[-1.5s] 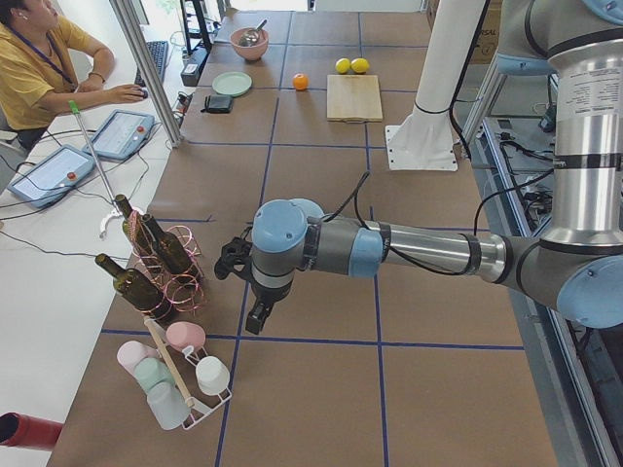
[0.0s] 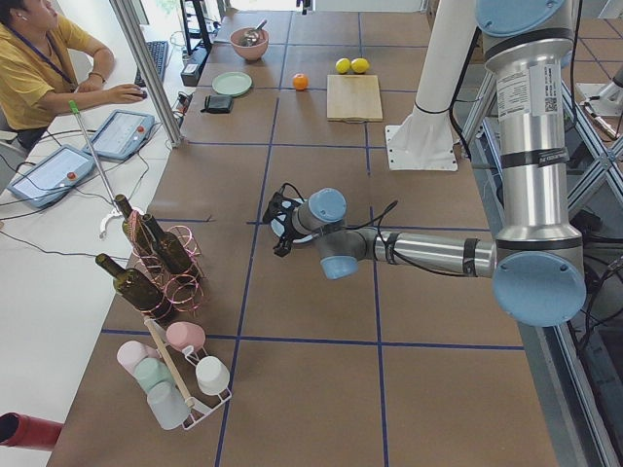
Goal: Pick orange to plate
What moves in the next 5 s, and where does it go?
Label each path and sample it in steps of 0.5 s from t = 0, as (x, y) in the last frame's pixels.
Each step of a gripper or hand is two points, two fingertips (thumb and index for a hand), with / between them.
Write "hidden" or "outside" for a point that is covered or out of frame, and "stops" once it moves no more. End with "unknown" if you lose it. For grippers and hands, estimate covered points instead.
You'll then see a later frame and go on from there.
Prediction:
light blue plate: (298, 219) (298, 219) (298, 219) (297, 215) (290, 195) (284, 174) (282, 157) (288, 146) (292, 140) stops
hand on the left: (78, 91)/(75, 94) (103, 75)/(107, 74) (129, 60)/(138, 57) (144, 52)/(155, 51) (111, 68)/(117, 69) (79, 83)/(80, 86) (59, 92)/(57, 97) stops
robot's left gripper: (276, 249)/(287, 224) (287, 254)/(292, 231) (283, 249)/(286, 237) (283, 248)/(285, 238) (286, 241)/(286, 241) (285, 212)/(285, 211) (273, 169)/(273, 168) (285, 154)/(285, 154) (290, 158)/(290, 154) (286, 160)/(288, 144) (271, 164)/(282, 146)

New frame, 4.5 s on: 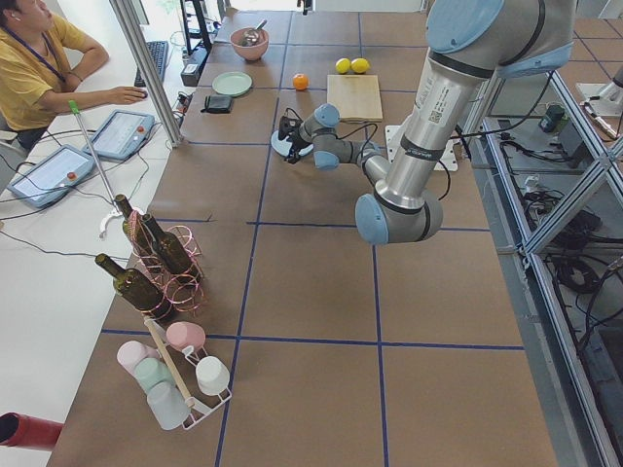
robot's left gripper: (286, 160)/(288, 144) (271, 165)/(282, 146) (238, 218)/(260, 202) (246, 302)/(267, 275) (274, 352)/(288, 317) (282, 356)/(292, 320) stops
robot's right gripper: (306, 21)/(300, 14) (305, 20)/(300, 13) (304, 20)/(299, 13) (304, 20)/(299, 13) (304, 19)/(299, 13) (300, 26)/(296, 20) (297, 56)/(291, 48) (300, 77)/(295, 67) (302, 83)/(297, 71) (301, 86)/(296, 75) (302, 89)/(297, 78)

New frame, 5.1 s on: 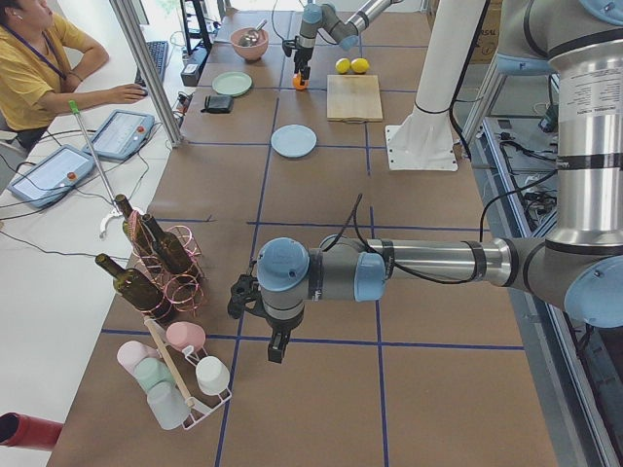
orange: (300, 82) (299, 81) (298, 81) (292, 101) (289, 118) (291, 130) (292, 135) stops
hand on the left: (61, 90)/(58, 94) (61, 90)/(58, 94) (61, 90)/(58, 94) (61, 90)/(58, 94) (61, 90)/(58, 94) (61, 90)/(58, 94) (58, 87)/(57, 92) (52, 83)/(54, 89) (45, 71)/(48, 77) (26, 4)/(21, 1) outside
hand on the right: (134, 88)/(146, 91) (134, 88)/(146, 91) (134, 88)/(146, 91) (134, 88)/(146, 91) (134, 88)/(146, 91) (134, 88)/(146, 91) (125, 82)/(136, 85) (111, 72)/(119, 76) (88, 61)/(95, 65) (6, 38)/(8, 40) (39, 48)/(42, 51)
robot's left gripper: (280, 354)/(291, 317) (280, 354)/(291, 318) (280, 354)/(291, 317) (279, 353)/(290, 316) (279, 352)/(290, 316) (278, 351)/(290, 315) (277, 350)/(289, 314) (277, 350)/(289, 314) (277, 350)/(289, 313) (277, 346)/(286, 309) (274, 338)/(284, 302)
robot's right gripper: (302, 89)/(297, 79) (305, 93)/(300, 83) (302, 93)/(298, 84) (296, 105)/(294, 96) (291, 133)/(291, 122) (294, 145)/(293, 132) (294, 147)/(294, 134) (290, 144)/(291, 129) (275, 97)/(272, 85) (269, 39)/(263, 30) (287, 17)/(281, 8)

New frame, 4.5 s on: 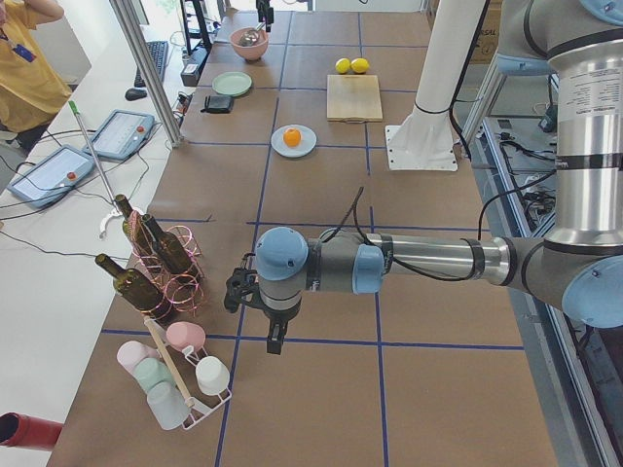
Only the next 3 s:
hand on the right: (6, 38)/(8, 40) (39, 48)/(43, 51) (72, 58)/(78, 62) (106, 68)/(112, 73) (108, 70)/(115, 75) stops
robot's right gripper: (269, 39)/(263, 30) (287, 17)/(282, 8) (311, 21)/(307, 12) (316, 23)/(312, 16) stops

